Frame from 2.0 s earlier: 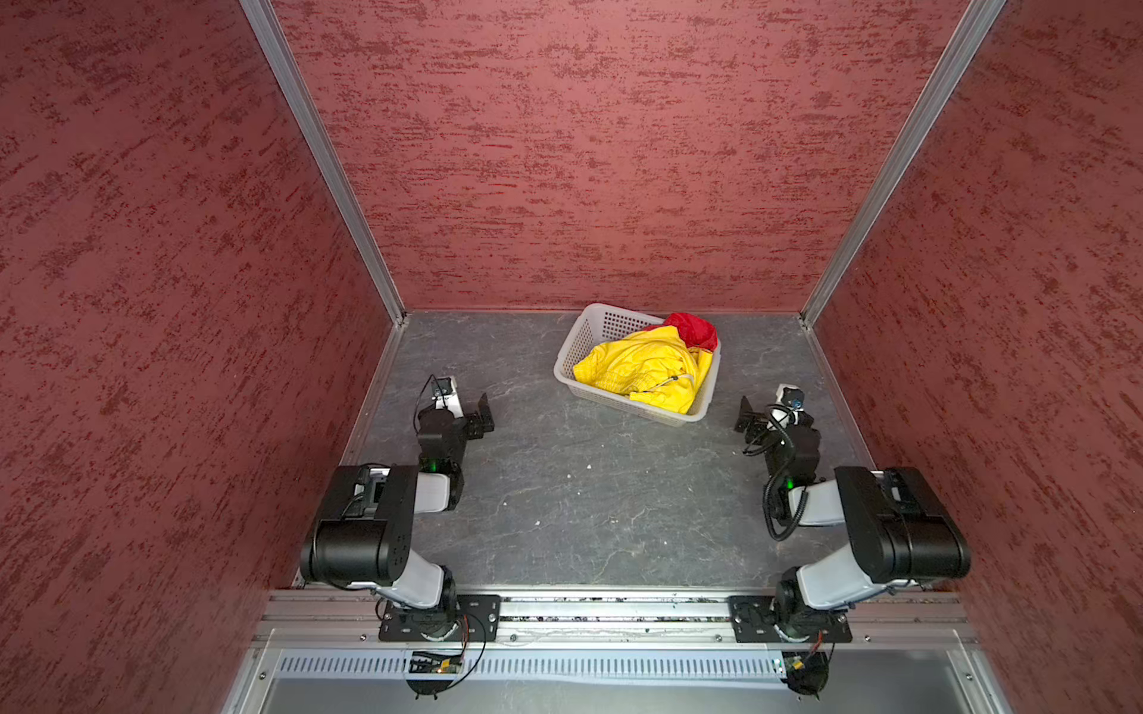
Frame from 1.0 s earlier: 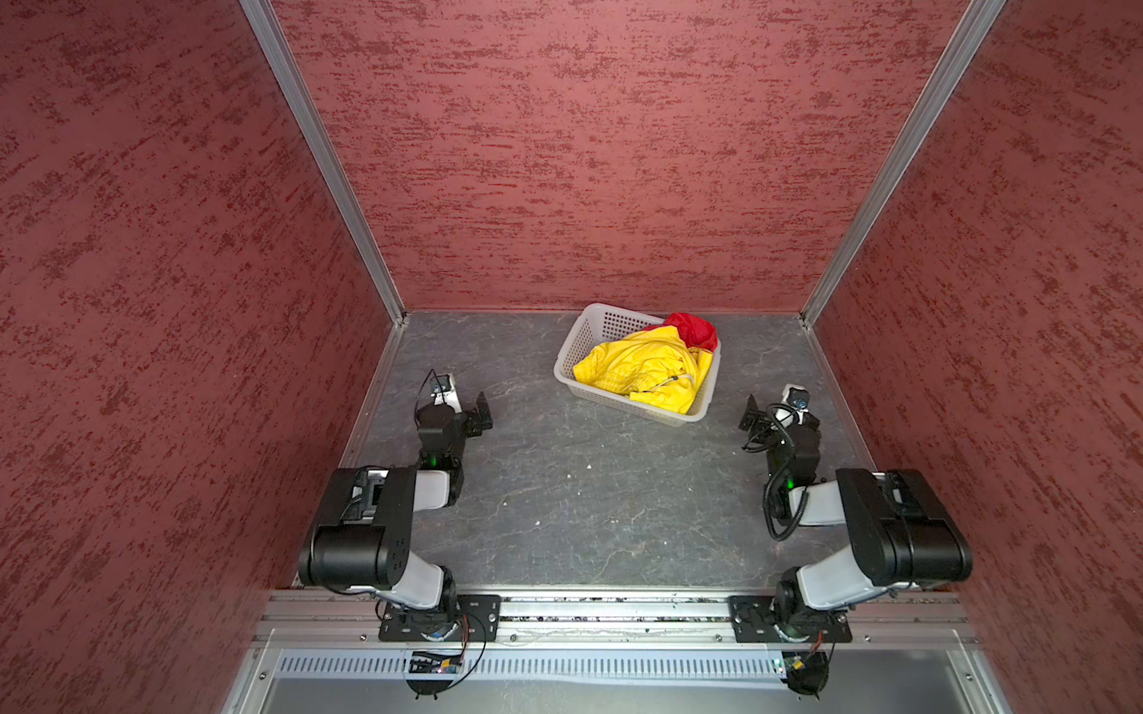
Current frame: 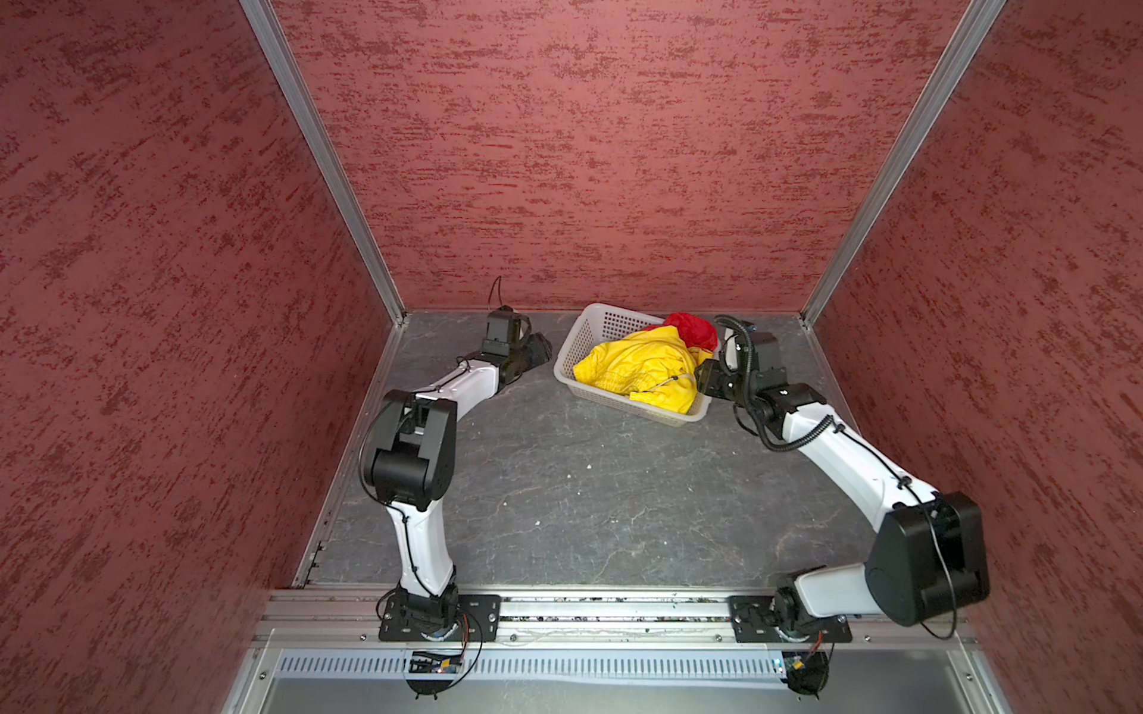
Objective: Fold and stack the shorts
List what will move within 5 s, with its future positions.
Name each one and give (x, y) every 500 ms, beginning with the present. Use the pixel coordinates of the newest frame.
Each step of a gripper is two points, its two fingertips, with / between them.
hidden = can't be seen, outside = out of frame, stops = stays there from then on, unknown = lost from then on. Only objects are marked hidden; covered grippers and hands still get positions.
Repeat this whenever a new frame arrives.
yellow shorts: (645, 368) (713, 378) (741, 386) (744, 373) (754, 334) (768, 308) (733, 326) (729, 329) (727, 331) (719, 335) (687, 337)
red shorts: (688, 336) (734, 339) (751, 350) (751, 360) (745, 389) (745, 388) (745, 385) (748, 382) (749, 382) (755, 378) (763, 371)
white plastic basket: (638, 362) (711, 373) (748, 380) stops
robot's left gripper: (531, 354)/(551, 345) (621, 381)/(634, 376) (621, 376)/(635, 371) (585, 351)/(609, 346) (593, 338)/(630, 337) (585, 307)/(624, 314) (618, 323)/(648, 335) (663, 302)/(698, 324) (685, 306)/(686, 307) (662, 294)/(663, 295) (643, 242)/(644, 242)
robot's right gripper: (696, 371)/(717, 375) (711, 359)/(736, 366) (759, 376)/(792, 389) (762, 380)/(763, 380) (815, 261)/(816, 262) (820, 194)/(820, 195) (759, 211)/(759, 211) (748, 218)/(748, 219) (746, 220)/(746, 221) (745, 229)/(745, 230) (651, 306)/(653, 306)

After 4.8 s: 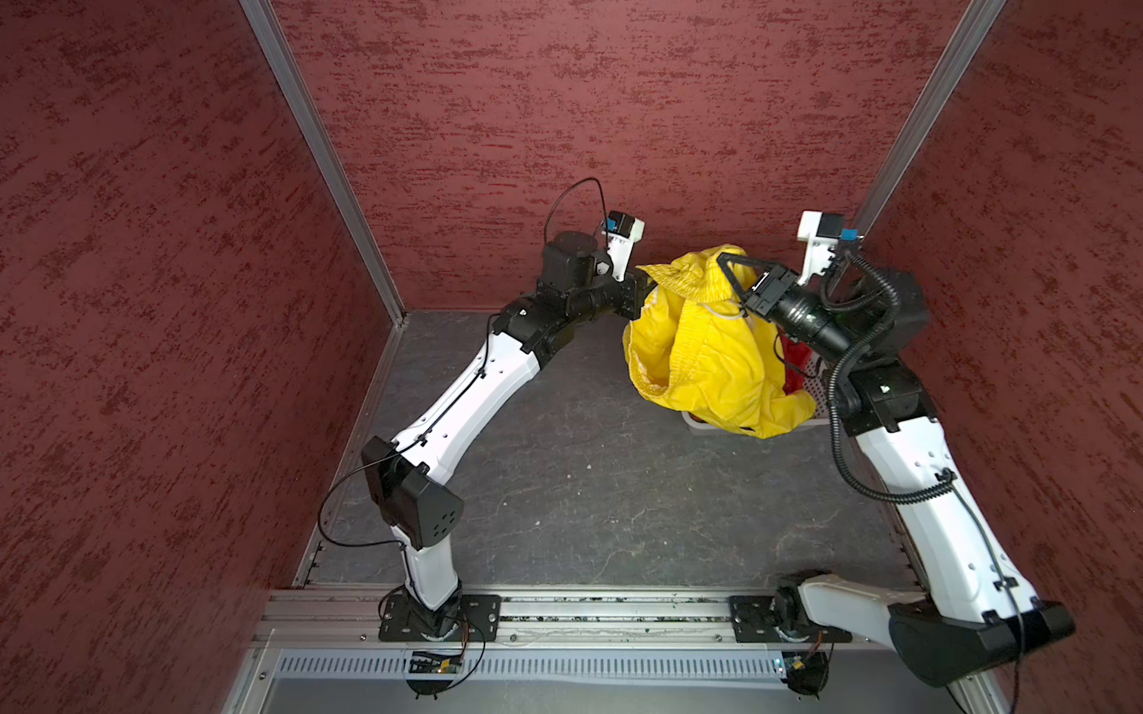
yellow shorts: (711, 345) (650, 327) (635, 339) (623, 348) (623, 349) (628, 338) (616, 323) (565, 334) (504, 336) (506, 313) (546, 312)
red shorts: (763, 371) (763, 369) (758, 368) (754, 366) (754, 366) (751, 371) (748, 375) stops
robot's left gripper: (656, 275)/(657, 275) (601, 217)/(602, 217) (585, 227)/(586, 227) (582, 231)/(583, 231) (583, 234)/(583, 234) (559, 228)/(560, 227) (496, 209)/(496, 209) (449, 232)/(450, 231) (481, 226)/(482, 226) (506, 193)/(507, 193) (530, 182)/(530, 182)
robot's right gripper: (717, 258)/(717, 258) (566, 418)/(583, 411) (657, 347)/(689, 341) (682, 395)/(698, 401) (676, 356)/(694, 371) (688, 329)/(688, 330) (786, 247)/(786, 247) (781, 299)/(781, 299) (708, 372)/(719, 381) (625, 407)/(640, 412) (634, 376)/(651, 379)

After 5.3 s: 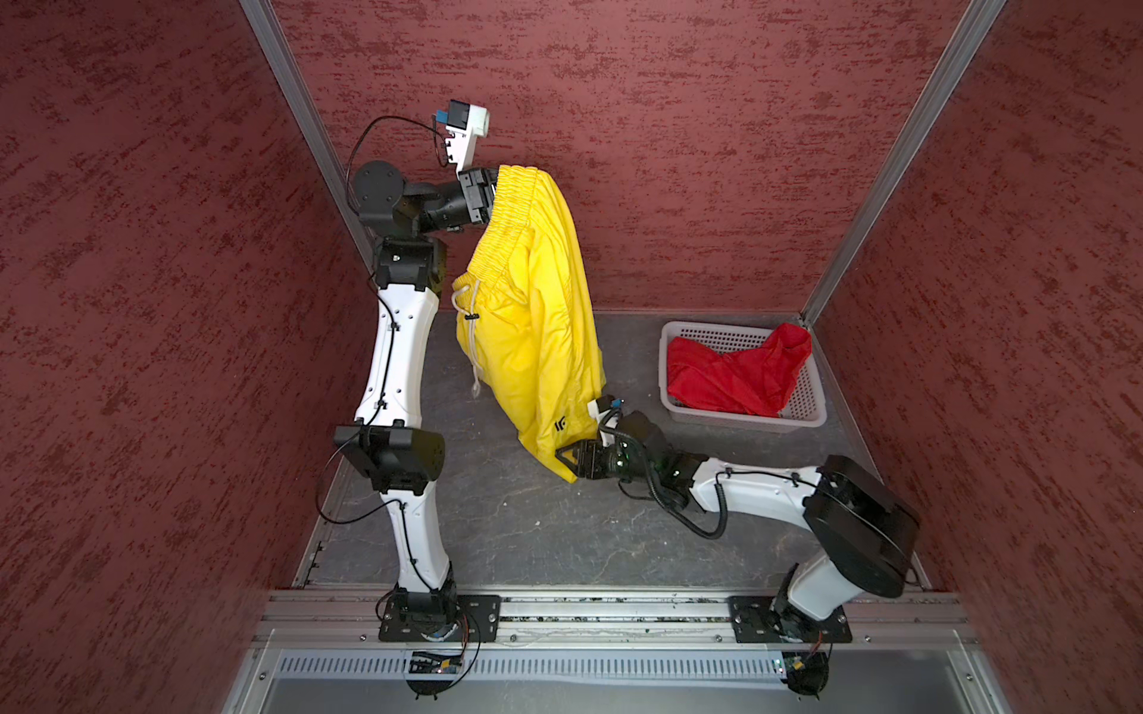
yellow shorts: (534, 316) (536, 311) (541, 322) (539, 318) (542, 320) (564, 312) (561, 346) (557, 380) (554, 414) (536, 375) (529, 386)
robot's left gripper: (544, 182)/(544, 181) (545, 185)/(544, 185) (551, 190)/(551, 190) (552, 189)/(552, 190) (545, 191)/(545, 191) (481, 187)/(481, 187) (489, 205)/(489, 204) (512, 232)/(512, 232) (458, 330)/(458, 329) (444, 310)/(444, 309) (439, 314)/(432, 285)
robot's right gripper: (557, 451)/(573, 450) (607, 410)/(619, 414) (628, 390)/(641, 396) (609, 406)/(615, 416) (617, 388)/(617, 388) (775, 302)/(775, 302) (902, 296)/(902, 296) (1050, 220)/(1050, 220) (682, 296)/(682, 296) (638, 266)/(638, 266) (616, 267)/(636, 275)

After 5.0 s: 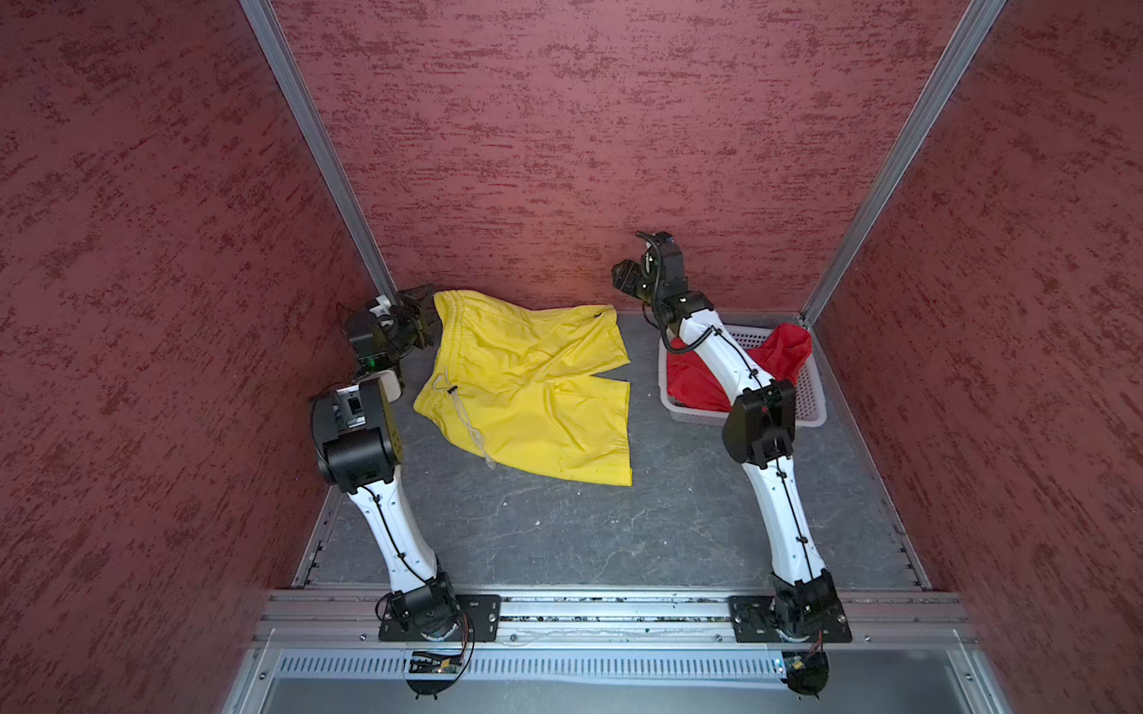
yellow shorts: (529, 386) (529, 386) (530, 387) (530, 387) (533, 379) (541, 376) (538, 408) (538, 412) stops
robot's left gripper: (439, 314)/(432, 285) (420, 335)/(421, 307) (424, 410)/(434, 385) (438, 422)/(443, 408) (448, 397)/(448, 396) (442, 376)/(442, 375) (458, 406)/(458, 405) (446, 445)/(463, 426) (433, 448)/(436, 444) (463, 453)/(463, 453) (470, 477)/(471, 477)
robot's right gripper: (616, 267)/(636, 275) (580, 366)/(606, 360) (601, 468)/(630, 447) (597, 486)/(625, 466) (614, 450)/(614, 450) (650, 422)/(650, 422) (647, 446)/(647, 446) (639, 438)/(644, 438) (635, 441)/(647, 439) (594, 470)/(595, 470) (571, 445)/(578, 442)

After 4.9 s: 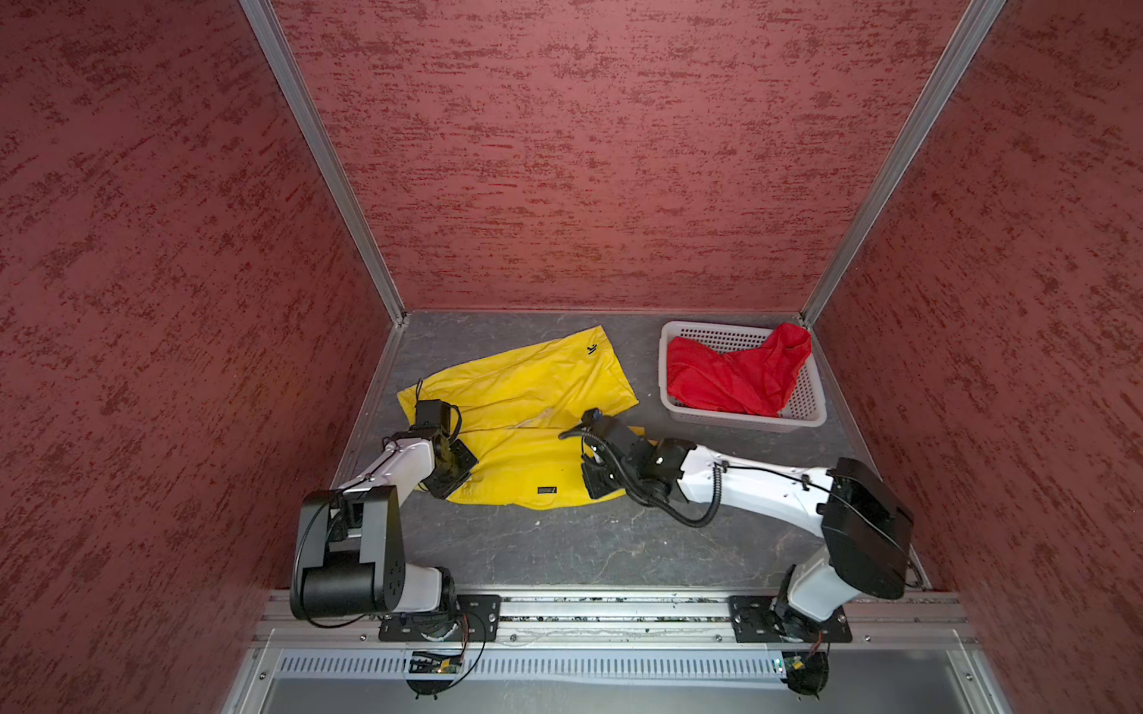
yellow shorts: (530, 419) (566, 409) stops
red shorts: (739, 373) (739, 373) (755, 369) (766, 369) stops
white plastic basket: (743, 373) (743, 373) (755, 371) (770, 369) stops
robot's left gripper: (466, 478)/(466, 478) (527, 464)/(528, 463) (539, 459)/(539, 458) (541, 453)/(542, 453) (475, 404)/(483, 396) (458, 402)/(476, 380) (440, 407)/(456, 388) (449, 411)/(464, 389) (448, 431)/(459, 415) stops
robot's right gripper: (584, 472)/(587, 471) (573, 382)/(584, 379) (655, 383)/(667, 384) (609, 395)/(624, 394) (555, 439)/(577, 428) (543, 465)/(565, 452) stops

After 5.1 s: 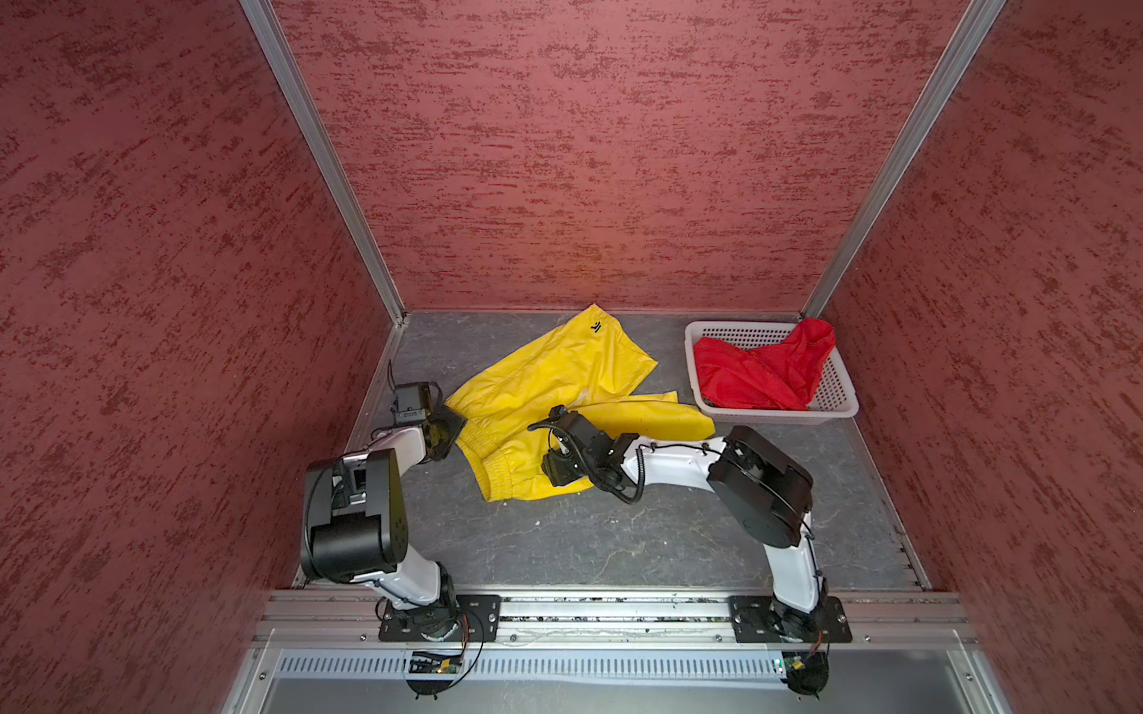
yellow shorts: (568, 409) (568, 407) (568, 407) (567, 405) (569, 412) (553, 413) (544, 411) (545, 411) (546, 411) (570, 423) (570, 423)
robot's left gripper: (450, 438)/(462, 419) (450, 430)/(462, 410) (454, 421)/(457, 414) (443, 389)/(443, 388) (448, 378)/(450, 369) (427, 356)/(436, 332) (426, 373)/(441, 347) (442, 399)/(456, 377) (451, 400)/(466, 379) (451, 406)/(468, 385) (461, 421)/(474, 409)
robot's right gripper: (543, 469)/(565, 459) (541, 469)/(563, 458) (539, 469)/(562, 458) (548, 471)/(566, 464) (555, 508)/(571, 496) (579, 454)/(602, 443) (617, 400)/(640, 396) (614, 377)/(631, 374) (636, 380)/(636, 380) (663, 411)/(673, 411) (664, 423)/(682, 425)

